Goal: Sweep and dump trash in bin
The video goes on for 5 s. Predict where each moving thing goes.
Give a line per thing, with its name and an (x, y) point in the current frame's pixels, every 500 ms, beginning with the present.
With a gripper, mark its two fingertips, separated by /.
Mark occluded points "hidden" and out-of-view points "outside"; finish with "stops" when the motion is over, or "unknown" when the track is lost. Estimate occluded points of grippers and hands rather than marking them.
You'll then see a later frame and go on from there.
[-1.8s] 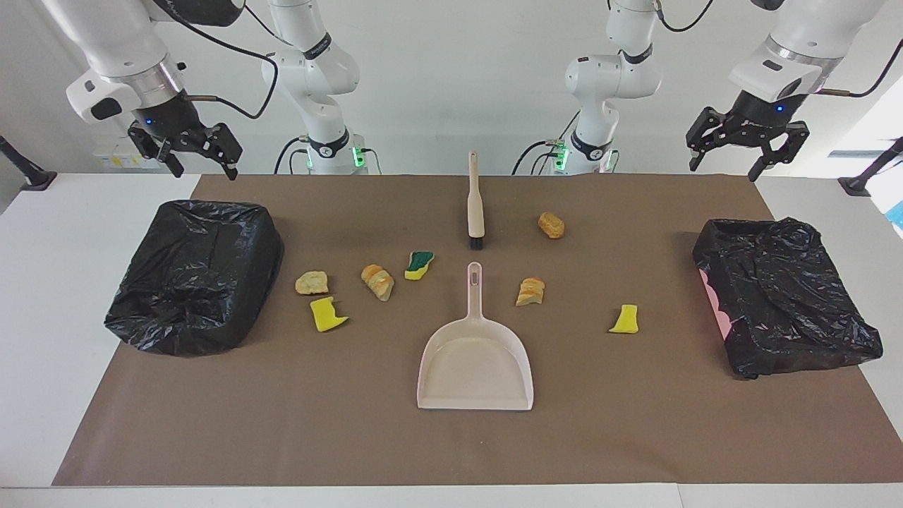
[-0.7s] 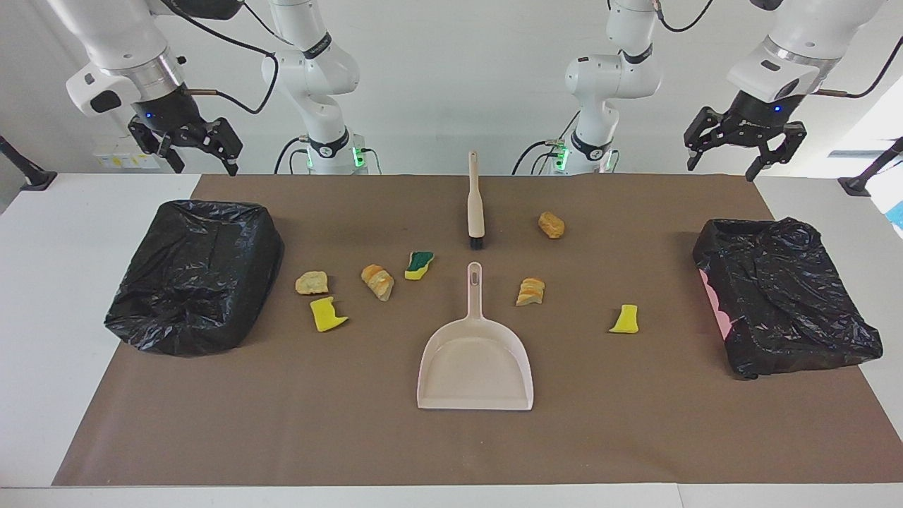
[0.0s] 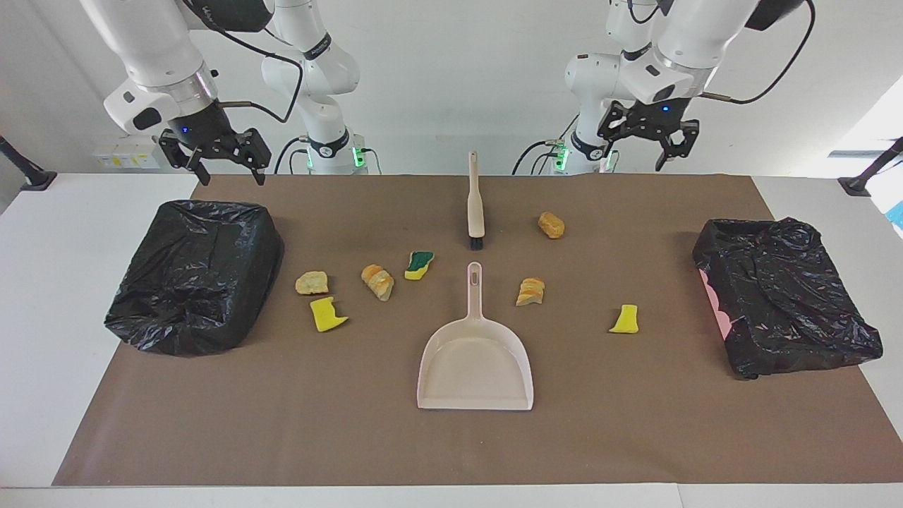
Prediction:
pale pink dustpan: (476, 358) (476, 358) (476, 358) (476, 358) (476, 358) (472, 360) (463, 362) (460, 352) (458, 321) (450, 287) (443, 264)
beige hand brush: (476, 206) (476, 206) (476, 206) (476, 206) hidden hidden hidden (506, 206) (518, 198) (535, 206) (551, 221)
left gripper: (206, 185)/(261, 185) (282, 217)/(336, 217) (365, 251)/(414, 254) (415, 278)/(462, 280) (440, 293)/(478, 295) (455, 303)/(481, 304) (451, 304)/(466, 303) (426, 298)/(441, 294) (399, 282)/(410, 275) (397, 270)/(403, 260) (397, 260)/(399, 248)
right gripper: (604, 159)/(657, 171) (525, 156)/(570, 167) (481, 162)/(522, 172) (463, 168)/(496, 175) (463, 172)/(487, 176) (470, 174)/(486, 176) (488, 173)/(502, 176) (513, 171)/(525, 174) (535, 166)/(546, 170) (555, 175)/(567, 180) (572, 190)/(584, 196)

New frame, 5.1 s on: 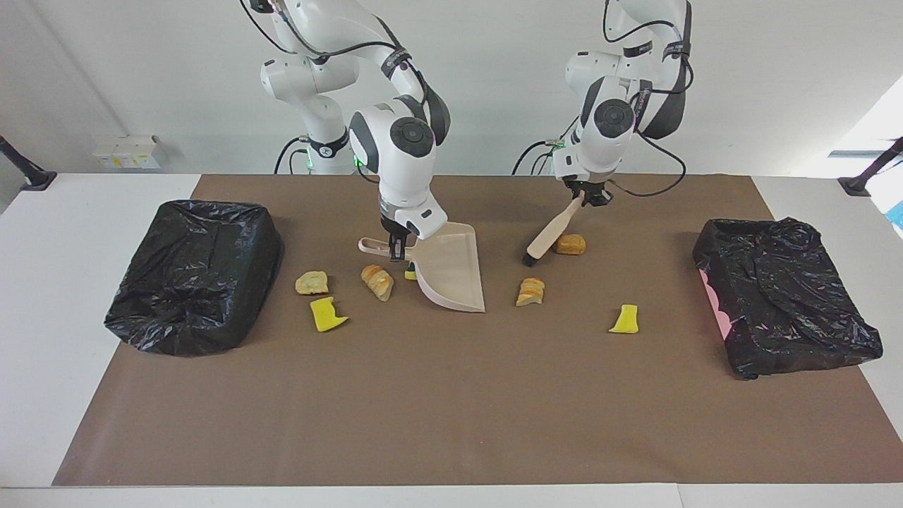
beige hand brush: (555, 230) (579, 256) (628, 266) (673, 276) (647, 286) (586, 274) (526, 247) (500, 226) (531, 208) (564, 203) (560, 219)
brown oval bread roll: (569, 244) (579, 255) (584, 263) (584, 264) (584, 264) (580, 261) (566, 250) (560, 246) stops
small croissant piece: (531, 292) (531, 297) (531, 299) (531, 299) (531, 299) (518, 298) (476, 293) (459, 292) (463, 292) (471, 290) (476, 288)
yellow sponge wedge: (625, 320) (625, 320) (625, 320) (625, 320) (616, 319) (561, 302) (494, 279) (461, 266) (463, 263) (470, 261) (474, 260)
right gripper: (574, 199)/(586, 205) (599, 221)/(611, 227) (639, 223)/(652, 228) (662, 232)/(676, 233) (637, 244)/(652, 245) (587, 234)/(600, 236) (534, 210)/(546, 214) (507, 189)/(519, 192) (526, 170)/(538, 170) (545, 171)/(556, 168) (533, 194)/(544, 190)

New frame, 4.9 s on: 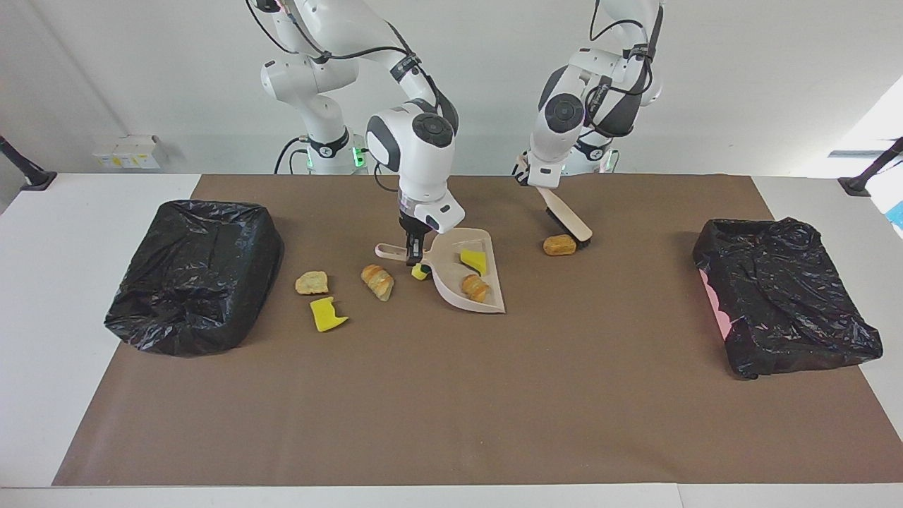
pale pink dustpan: (460, 270) (460, 270) (459, 270) (460, 271) (459, 274) (453, 276) (430, 273) (391, 268) (317, 254) (244, 240) (181, 238)
beige hand brush: (564, 214) (540, 243) (499, 233) (482, 231) (495, 225) (503, 211) (493, 194) (485, 186) stops
brown oval bread roll: (560, 246) (533, 263) (493, 276) (473, 278) (468, 281) (463, 284) (440, 281) (401, 278) (325, 263) (248, 248) (189, 247)
small croissant piece: (476, 288) (476, 288) (473, 288) (462, 292) (458, 297) (452, 300) (427, 299) (386, 298) (307, 283) (228, 268) (166, 265)
yellow sponge wedge: (474, 260) (474, 260) (469, 258) (459, 256) (459, 256) (456, 258) (434, 252) (396, 248) (323, 234) (251, 220) (194, 219)
green and yellow sponge piece: (423, 265) (423, 265) (423, 267) (426, 266) (427, 265) hidden hidden (449, 268) stops
left gripper: (412, 265)/(416, 254) (412, 265)/(416, 254) (409, 265)/(414, 254) (408, 268)/(412, 255) (406, 269)/(409, 256) (398, 270)/(401, 257) (367, 269)/(369, 255) (321, 266)/(325, 252) (239, 248)/(245, 233) (158, 229)/(165, 214) (101, 220)/(109, 205)
right gripper: (538, 190)/(549, 186) (509, 214)/(521, 208) (483, 202)/(495, 200) (473, 196)/(486, 196) (489, 188)/(502, 188) (494, 176)/(507, 176) (485, 163)/(498, 163) (478, 157)/(491, 157) (477, 158)/(491, 158) (475, 160)/(492, 160) (474, 174)/(509, 175)

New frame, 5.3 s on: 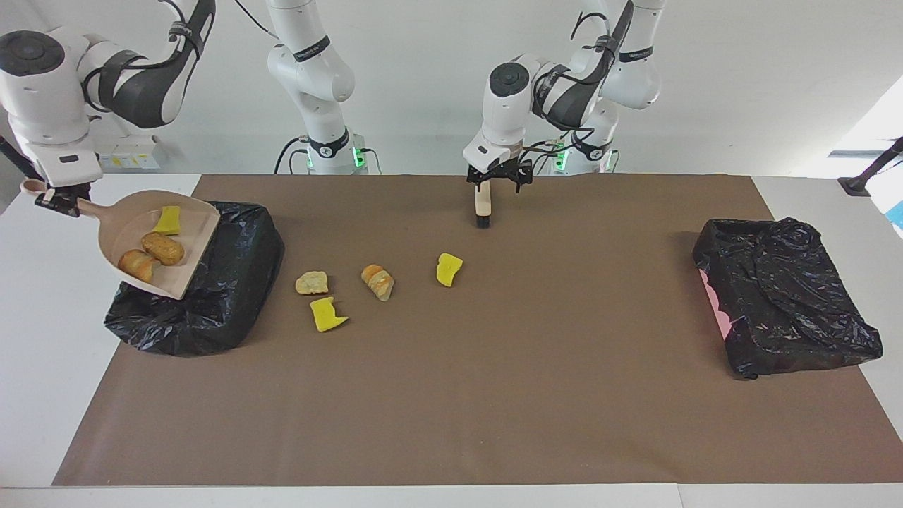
pale pink dustpan: (150, 238) (151, 225) (147, 214) (140, 213) (122, 212) (134, 209) (134, 205) (161, 209) (205, 222) (251, 245) (316, 268)
brown oval bread roll: (162, 248) (175, 239) (234, 236) (241, 224) (241, 224) (241, 224) (241, 224) (241, 224) (241, 224) hidden (241, 224)
small croissant piece: (137, 265) (155, 257) (215, 250) (226, 243) (226, 243) (226, 243) (226, 243) (226, 243) (226, 243) hidden (226, 243)
yellow sponge wedge: (168, 220) (167, 209) (184, 206) (178, 206) (167, 210) (176, 203) (189, 214) (200, 229) hidden (200, 229) (200, 229)
left gripper: (72, 216)/(79, 202) (73, 195)/(80, 181) (76, 180)/(84, 166) (67, 179)/(75, 165) (50, 174)/(60, 160) (63, 175)/(72, 161) (62, 169)/(71, 155) (91, 173)/(100, 160) (139, 182)/(152, 172) (207, 195)/(222, 188) (292, 210)/(309, 206)
right gripper: (478, 190)/(518, 193) (540, 192)/(588, 199) (643, 171)/(700, 180) (677, 176)/(737, 183) (679, 175)/(738, 183) (680, 165)/(736, 172) stops

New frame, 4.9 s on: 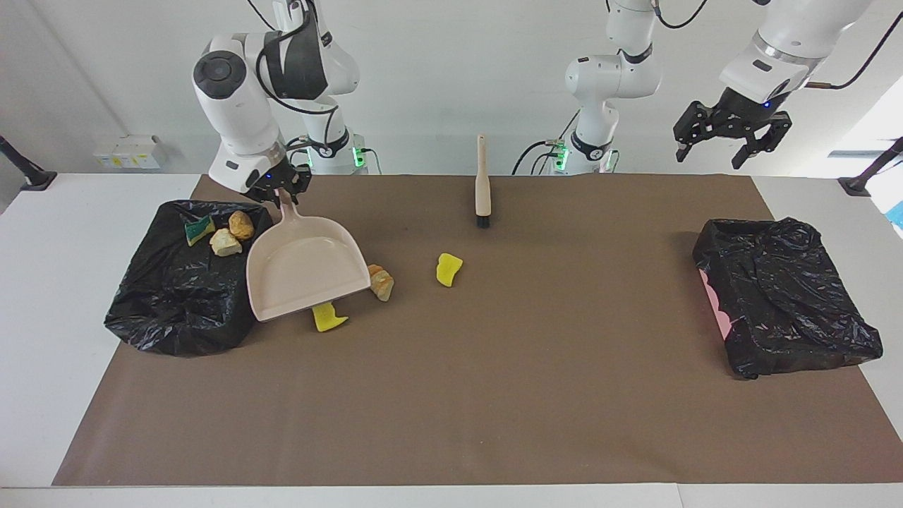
pale pink dustpan: (305, 264) (374, 288) (430, 314) (484, 336) stops
left gripper: (278, 206)/(295, 202) (364, 229)/(380, 228) (426, 255)/(443, 255) (478, 279)/(496, 279) (469, 270)/(512, 270) (473, 209)/(515, 211) (469, 172)/(506, 175) (462, 160)/(495, 165) (460, 159)/(492, 163) (462, 162)/(490, 164) (469, 165)/(485, 167)
right gripper: (679, 161)/(735, 168) (679, 161)/(735, 168) (679, 161)/(735, 168) (679, 161)/(735, 168) (678, 161)/(734, 168) (656, 170)/(711, 178) (553, 223)/(604, 232) (488, 267)/(534, 273) (468, 283)/(510, 287) (472, 276)/(507, 280) (484, 275)/(500, 277)

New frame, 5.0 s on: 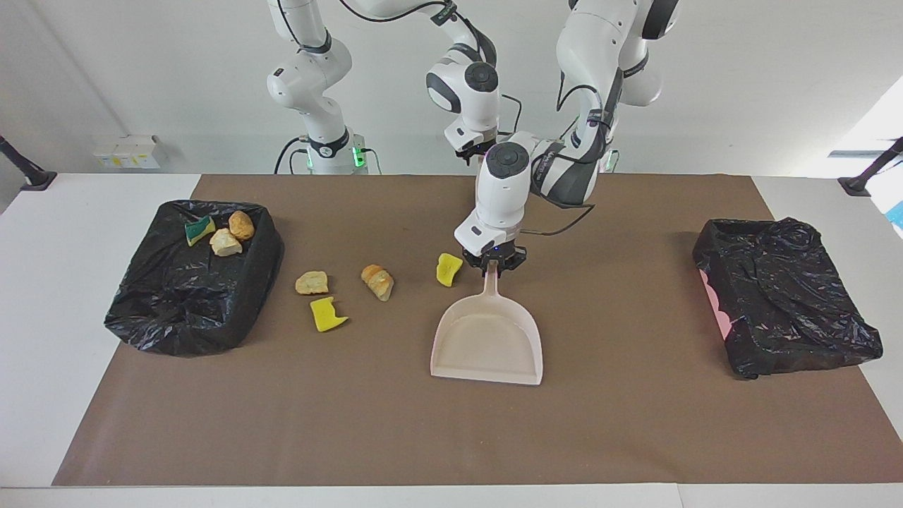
pale pink dustpan: (487, 336) (494, 333) (495, 325) (502, 315) (522, 294) (515, 270) (502, 265) stops
beige hand brush: (480, 188) (472, 188) (458, 196) (408, 229) (322, 264) (281, 279) (295, 281) (343, 288) (397, 278) (454, 260) (481, 251)
green and yellow sponge piece: (449, 268) (449, 268) (449, 268) (449, 268) (449, 268) (449, 268) (449, 268) (449, 268) (451, 266) (489, 249) (508, 246)
golden striped bread piece: (377, 282) (377, 282) (377, 282) (377, 282) (377, 282) (377, 282) (377, 282) (381, 280) (422, 261) (447, 250) (453, 253)
pale bread chunk: (312, 284) (312, 284) (312, 284) (312, 284) (312, 284) (312, 284) (317, 284) (357, 285) (413, 274) (473, 262) (501, 258)
L-shaped yellow sponge piece: (327, 315) (327, 315) (327, 315) (327, 315) (327, 315) (327, 315) (332, 315) (368, 318) (426, 307) (474, 299) (491, 296)
left gripper: (468, 165)/(485, 167) (473, 168)/(484, 169) (461, 171)/(473, 172) (410, 198)/(423, 200) (322, 232)/(336, 233) (278, 247)/(292, 247) (290, 251)/(304, 251) (329, 257)/(344, 256) (380, 249)/(394, 246) (439, 232)/(452, 229) (466, 223)/(478, 220)
right gripper: (484, 275)/(499, 277) (507, 272)/(523, 275) (527, 268)/(541, 275) (550, 269)/(561, 279) (582, 259)/(591, 272) (576, 240)/(581, 251) (560, 233)/(565, 246) stops

